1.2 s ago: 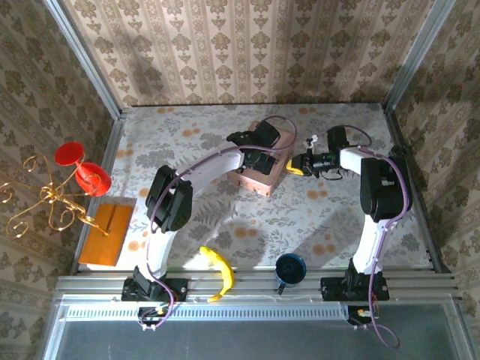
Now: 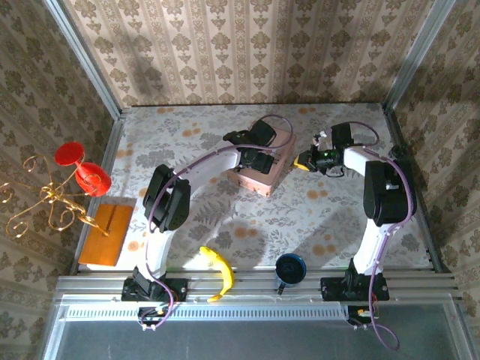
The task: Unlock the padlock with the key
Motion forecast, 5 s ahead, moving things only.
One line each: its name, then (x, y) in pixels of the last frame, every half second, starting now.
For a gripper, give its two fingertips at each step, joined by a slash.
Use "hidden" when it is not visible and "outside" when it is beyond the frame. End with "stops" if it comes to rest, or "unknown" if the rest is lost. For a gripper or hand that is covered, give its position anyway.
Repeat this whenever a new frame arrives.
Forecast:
pink tin box: (261, 159) (255, 154) (243, 148) stops
small padlock with key: (293, 165) (307, 180) (313, 188) (311, 182) stops
robot's left gripper: (238, 156)/(262, 165) (227, 151)/(251, 158) (213, 150)/(238, 157) (190, 160)/(218, 163) (145, 186)/(174, 179) (130, 195)/(158, 186) (138, 180)/(165, 176) (145, 172)/(171, 172) (148, 171)/(173, 172) stops
robot's right gripper: (296, 163)/(297, 163) (311, 180)/(311, 180) (312, 183)/(316, 184) (304, 180)/(313, 182) (319, 173)/(340, 175) (329, 176)/(358, 182) (332, 172)/(360, 176) (328, 165)/(356, 168) (323, 168)/(349, 169) (322, 167)/(347, 167) (319, 167)/(344, 167)

